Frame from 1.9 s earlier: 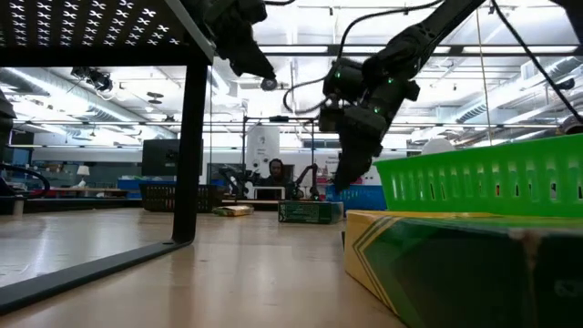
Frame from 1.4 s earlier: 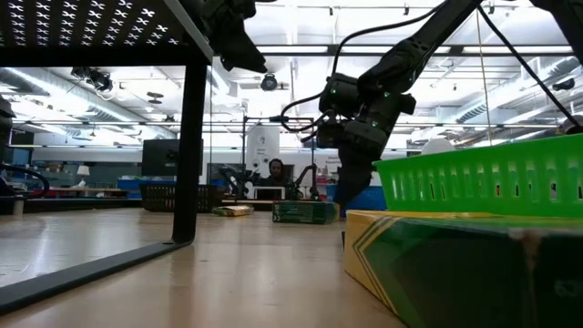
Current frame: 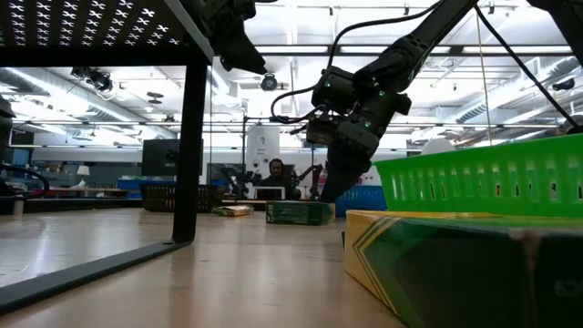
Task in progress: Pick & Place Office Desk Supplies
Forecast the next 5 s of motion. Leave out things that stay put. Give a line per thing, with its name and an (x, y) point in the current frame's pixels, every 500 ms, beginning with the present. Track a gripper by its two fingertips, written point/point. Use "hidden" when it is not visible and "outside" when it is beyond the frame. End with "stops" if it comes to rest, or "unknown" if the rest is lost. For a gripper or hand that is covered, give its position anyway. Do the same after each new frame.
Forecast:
green and yellow Crayola marker box: (301, 212) (311, 213) (310, 207) (312, 203) (317, 192) (319, 165) (317, 148) (336, 128) (372, 98) (404, 40) (453, 52)
right gripper: (322, 202)/(327, 206) (324, 202)/(328, 203) (320, 189)/(324, 190) (320, 180)/(325, 181) (326, 165)/(330, 166) (329, 132)/(334, 132) (332, 115)/(336, 115) (349, 94)/(354, 95) (387, 60)/(393, 62) (422, 0)/(428, 2) (467, 11)/(473, 15)

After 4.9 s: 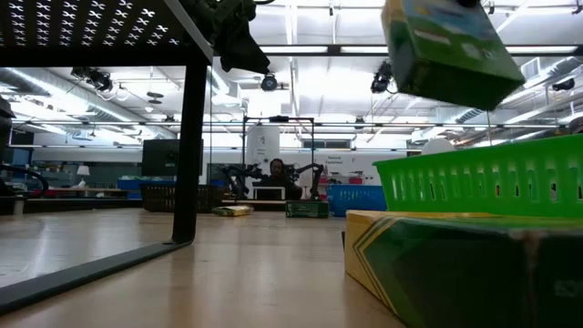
green and yellow Crayola marker box: (448, 40) (474, 102) (477, 102) (467, 134) (451, 159) (438, 159) (429, 160) (428, 162) (426, 157) (425, 156) (428, 166)
right gripper: (463, 2)/(469, 5) (484, 49)/(489, 56) (485, 47)/(490, 53) (481, 80)/(486, 86) (467, 108)/(471, 114) (455, 109)/(459, 116) (447, 112)/(451, 118) (445, 114)/(449, 121) (442, 105)/(456, 132) (436, 101)/(456, 136) (440, 106)/(454, 129)

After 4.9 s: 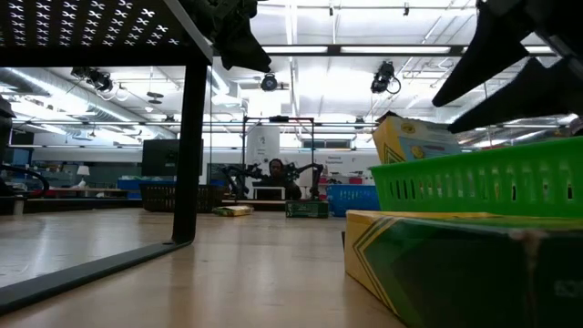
green and yellow Crayola marker box: (428, 166) (428, 166) (428, 166) (428, 166) (428, 166) (425, 165) (419, 164) (411, 164) (403, 165) stops
green plastic basket: (489, 182) (489, 182) (489, 182) (489, 182) (489, 182) (485, 183) (479, 183) (475, 184) (470, 184) stops
right gripper: (434, 103)/(449, 128) (464, 119)/(475, 130) (492, 128)/(501, 133) (496, 167)/(510, 171) (484, 195)/(502, 198) (473, 198)/(491, 202) (461, 198)/(479, 201) (450, 196)/(466, 200) (439, 195)/(453, 198) (435, 194)/(448, 198) (429, 192)/(456, 197)

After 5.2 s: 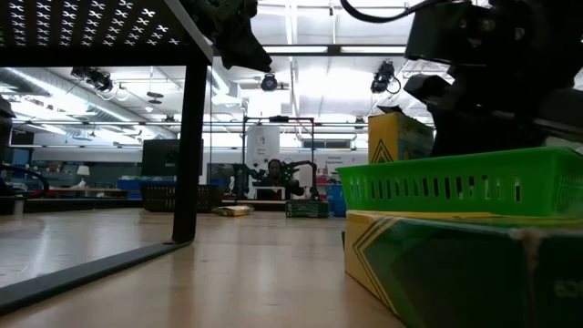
left gripper: (271, 71)/(268, 68) (271, 71)/(268, 68) (268, 70)/(266, 67) (247, 36)/(242, 26) (212, 53)/(208, 44) (175, 85)/(171, 80) (222, 67)/(214, 70) (234, 80)/(230, 69) (235, 82)/(234, 72) stops
right gripper: (424, 190)/(461, 197) (432, 187)/(453, 192) (412, 66)/(422, 72) outside outside (370, 52)/(375, 55) (332, 123)/(337, 125) (304, 146)/(308, 147) (298, 168)/(302, 169) stops

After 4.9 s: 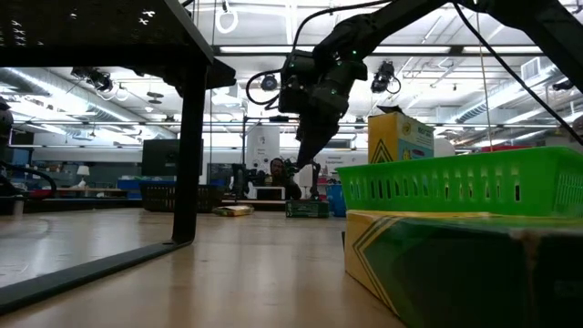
small yellow crayon box: (233, 210) (233, 210) (233, 210) (233, 210) (233, 210) (241, 211) (249, 211) (250, 209) (254, 204) (267, 189) (272, 179)
left gripper: (235, 82)/(234, 72) (231, 96)/(230, 87) (231, 140)/(238, 133) (237, 163)/(251, 155) (228, 192)/(251, 194) (225, 201)/(257, 203) (223, 210)/(263, 211) (237, 210)/(257, 212) (246, 206)/(258, 209) (258, 192)/(269, 194) (263, 182)/(274, 184)
right gripper: (296, 168)/(300, 169) (293, 165)/(297, 166) (292, 67)/(297, 69) (334, 59)/(338, 61) (379, 38)/(381, 42) (383, 37)/(385, 41) (387, 36)/(389, 40) (387, 34)/(388, 39) stops

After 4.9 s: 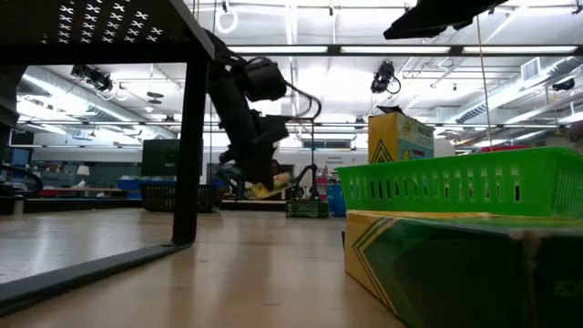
small yellow crayon box: (270, 186) (281, 151) (293, 115) (305, 80) (311, 56) (317, 60) (330, 63) (343, 66) stops
black perforated metal stand: (99, 118) (103, 117) (107, 116) stops
left gripper: (261, 189)/(271, 190) (275, 154)/(284, 156) (290, 119)/(297, 121) (304, 84)/(310, 87) (310, 59)/(316, 62) (317, 63)/(322, 65) (331, 66)/(337, 68) (343, 69)/(349, 72) (343, 68)/(349, 71) (342, 71)/(352, 68) (341, 73)/(355, 67)
right gripper: (383, 34)/(385, 38) (379, 32)/(380, 39) (375, 30)/(374, 39) (371, 28)/(369, 40) (351, 27)/(351, 43) (337, 34)/(338, 51) (334, 37)/(338, 52) (334, 46)/(344, 55) (334, 51)/(343, 55) stops

